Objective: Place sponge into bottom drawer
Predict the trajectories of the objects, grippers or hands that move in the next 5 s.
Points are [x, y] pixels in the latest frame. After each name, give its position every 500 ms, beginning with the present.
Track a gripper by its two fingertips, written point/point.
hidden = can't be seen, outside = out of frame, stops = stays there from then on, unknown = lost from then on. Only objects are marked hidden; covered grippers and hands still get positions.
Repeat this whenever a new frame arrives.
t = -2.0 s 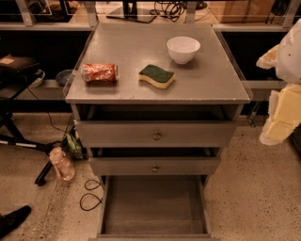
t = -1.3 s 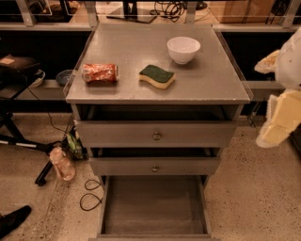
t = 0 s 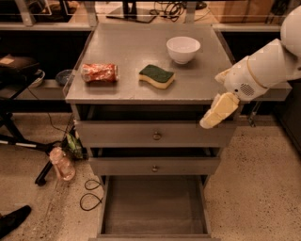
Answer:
robot gripper: [204, 124]/[217, 78] [202, 123]/[214, 78] [193, 113]/[206, 70] [180, 99]/[193, 58] [167, 87]/[181, 49] [164, 88]/[178, 51] [162, 89]/[176, 53] [160, 90]/[175, 54] [159, 90]/[174, 56] [157, 91]/[171, 57] [155, 91]/[168, 59]

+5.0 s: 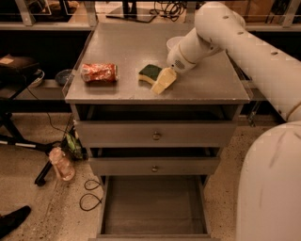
green and yellow sponge: [157, 76] [156, 76] [156, 77] [155, 77] [155, 76] [156, 75] [159, 70] [182, 77] [181, 82] [179, 86] [182, 96]
robot gripper: [155, 91]/[168, 59] [154, 89]/[165, 63] [154, 86]/[161, 67] [154, 85]/[160, 68] [154, 84]/[160, 67] [157, 83]/[161, 65] [165, 81]/[165, 61] [190, 91]/[187, 67] [189, 96]/[186, 72] [186, 101]/[184, 75] [187, 112]/[187, 84]

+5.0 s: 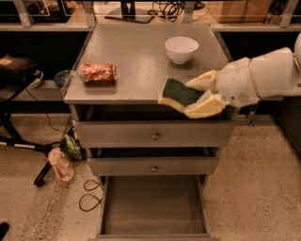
green and yellow sponge: [182, 96] [186, 112] [189, 125] [190, 134] [191, 136] [191, 141] [190, 154] [188, 169] [182, 184] [177, 193] [172, 194]
robot gripper: [187, 112]/[187, 84] [191, 129]/[194, 101] [192, 141]/[196, 115] [193, 148]/[198, 125] [193, 149]/[198, 126] [193, 155]/[198, 132] [192, 168]/[198, 146] [190, 183]/[197, 162] [184, 197]/[191, 177] [178, 206]/[186, 187] [173, 207]/[181, 188]

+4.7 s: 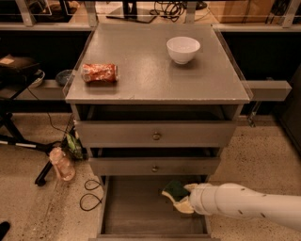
green and yellow sponge: [176, 193] [170, 195] [166, 197] [162, 199] [160, 202] [159, 204] [158, 207] [158, 208] stops
robot gripper: [177, 206]/[185, 187] [171, 207]/[179, 189] [167, 209]/[174, 191] [163, 211]/[169, 194] [161, 213]/[167, 197] [160, 216]/[167, 200] [159, 218]/[166, 203] [158, 219]/[166, 205] stops

